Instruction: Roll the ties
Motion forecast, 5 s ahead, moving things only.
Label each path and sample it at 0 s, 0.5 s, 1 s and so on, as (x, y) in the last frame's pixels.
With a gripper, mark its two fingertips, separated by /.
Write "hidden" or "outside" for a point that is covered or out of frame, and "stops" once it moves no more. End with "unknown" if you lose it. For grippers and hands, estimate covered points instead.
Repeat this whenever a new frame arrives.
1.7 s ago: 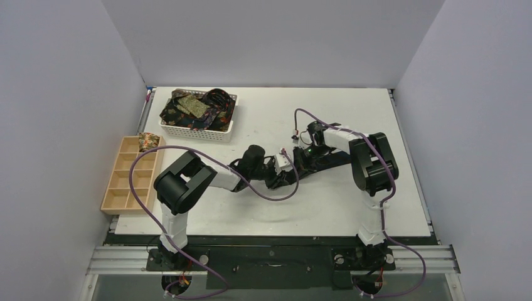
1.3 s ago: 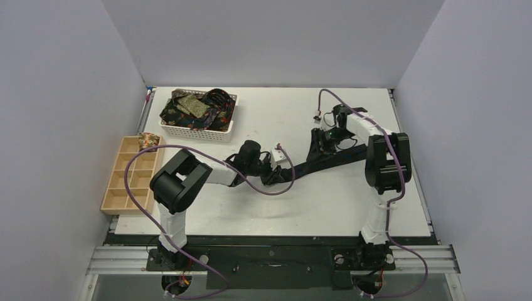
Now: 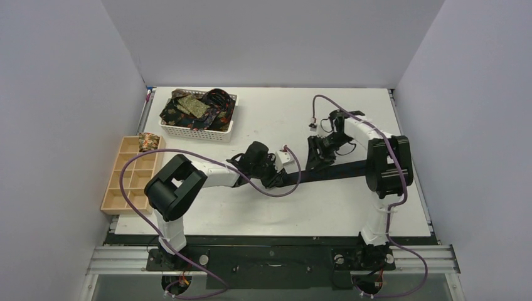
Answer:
robot's left gripper: (280, 179)/(281, 182) (281, 178)/(282, 181) (281, 178)/(282, 181) (281, 176)/(283, 182) (276, 174)/(281, 189) (280, 171)/(285, 187) (293, 173)/(296, 183) (291, 175)/(293, 181) (290, 174)/(292, 179) stops
robot's right gripper: (306, 170)/(312, 171) (284, 171)/(290, 174) (283, 175)/(288, 178) (287, 177)/(287, 177) (293, 179)/(293, 179) (296, 179)/(296, 179) (296, 180)/(296, 180) (297, 175)/(304, 178) (292, 171)/(299, 175) (294, 171)/(294, 171) (307, 174)/(307, 174)

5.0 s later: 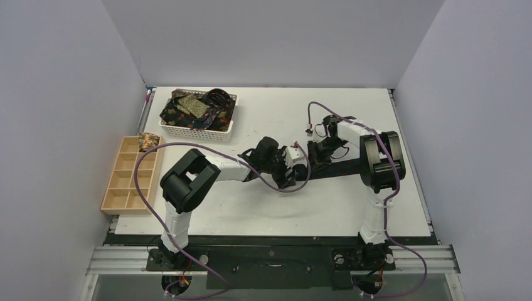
dark navy tie: (331, 170) (331, 170) (328, 169) (326, 168) (325, 168) (326, 168) (323, 170) (319, 172) stops
robot's left gripper: (289, 170)/(294, 183) (294, 166)/(300, 180) (284, 173)/(286, 179) (283, 174)/(285, 180) (282, 170)/(286, 183) (284, 167)/(292, 184) (289, 169)/(296, 186) (289, 176)/(291, 181) (289, 176)/(291, 182) (287, 173)/(291, 186) (273, 165)/(284, 183)
robot's right gripper: (307, 174)/(307, 174) (305, 175)/(305, 175) (292, 173)/(294, 173) (287, 171)/(295, 173) (295, 173)/(295, 173) (303, 175)/(303, 175) (293, 181)/(293, 181) (292, 174)/(298, 176) (283, 176)/(289, 177) (292, 177)/(293, 177) (296, 178)/(296, 178)

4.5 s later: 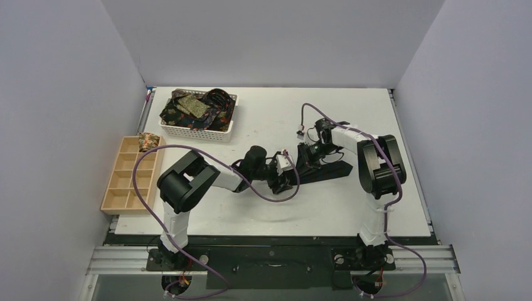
dark navy tie: (318, 172) (317, 173) (314, 175) (312, 176) stops
robot's left gripper: (287, 172)/(291, 186) (272, 164)/(283, 181) (273, 171)/(282, 190) (281, 170)/(289, 189) (286, 180)/(288, 188) (286, 180)/(288, 188) (285, 178)/(287, 189) (285, 175)/(289, 190) (292, 177)/(294, 184) stops
robot's right gripper: (294, 177)/(294, 177) (296, 178)/(297, 178) (296, 182)/(296, 182) (289, 187)/(289, 187) (290, 185)/(294, 186) (287, 177)/(295, 178) (289, 178)/(289, 178) (297, 179)/(297, 179) (295, 179)/(295, 179) (298, 174)/(306, 175) (295, 177)/(295, 177)

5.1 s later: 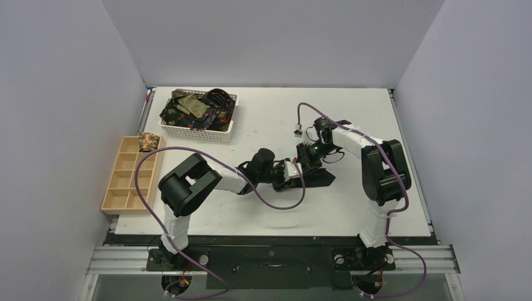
robot's right gripper: (295, 178)/(296, 178) (300, 179)/(300, 179) (303, 180)/(304, 180) (300, 181)/(300, 181) (301, 173)/(309, 173) (293, 174)/(293, 174) (296, 175)/(297, 175) (296, 174)/(297, 174) (291, 174)/(296, 175) (293, 175)/(296, 176) (296, 176)/(301, 179)

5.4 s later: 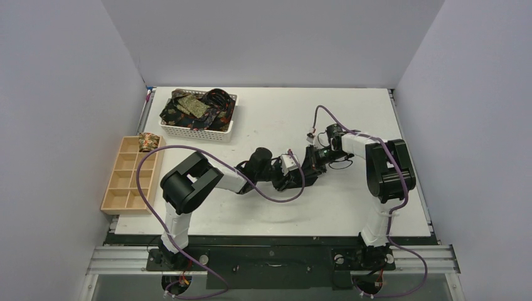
dark navy tie: (300, 179) (300, 179) (300, 178) (301, 178) (300, 178) (298, 179) (298, 179) (296, 179) (294, 178) (295, 168) (295, 148)
robot's left gripper: (292, 175)/(295, 183) (293, 173)/(297, 185) (295, 176)/(297, 183) (293, 176)/(295, 184) (294, 176)/(296, 183) (294, 176)/(296, 184) (294, 176)/(296, 184) (288, 170)/(293, 189) (287, 174)/(292, 194) (294, 176)/(296, 184) (256, 147)/(269, 163)
robot's right gripper: (298, 178)/(298, 178) (301, 179)/(301, 179) (300, 179)/(300, 179) (312, 172)/(321, 174) (302, 166)/(312, 173) (290, 170)/(299, 175) (295, 175)/(300, 178) (299, 177)/(300, 177) (295, 178)/(296, 178) (292, 176)/(293, 176) (300, 144)/(301, 144)

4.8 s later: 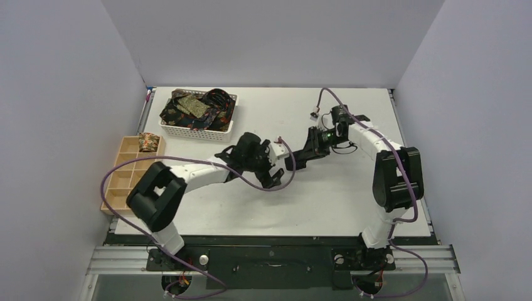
dark navy tie: (296, 161) (280, 124) (248, 106) (234, 111) (234, 116) (234, 118) (216, 126) (172, 148) (148, 168) (145, 160) (144, 158)
robot's left gripper: (272, 163)/(281, 182) (215, 114)/(232, 120) (218, 127)/(225, 122) (228, 121)/(230, 119) (233, 121)/(234, 119) (232, 118)/(234, 116) (227, 119)/(229, 117) (164, 151)/(170, 149) (144, 164)/(151, 163) (143, 160)/(149, 158) (146, 160)/(155, 159)
robot's right gripper: (299, 160)/(300, 160) (287, 123)/(288, 124) (249, 105)/(249, 106) (240, 114)/(240, 114) (237, 117)/(238, 118) (237, 121)/(238, 121) (238, 120)/(241, 121) (257, 117)/(267, 120) (264, 118)/(275, 121) (265, 120)/(276, 123) (267, 121)/(278, 125)

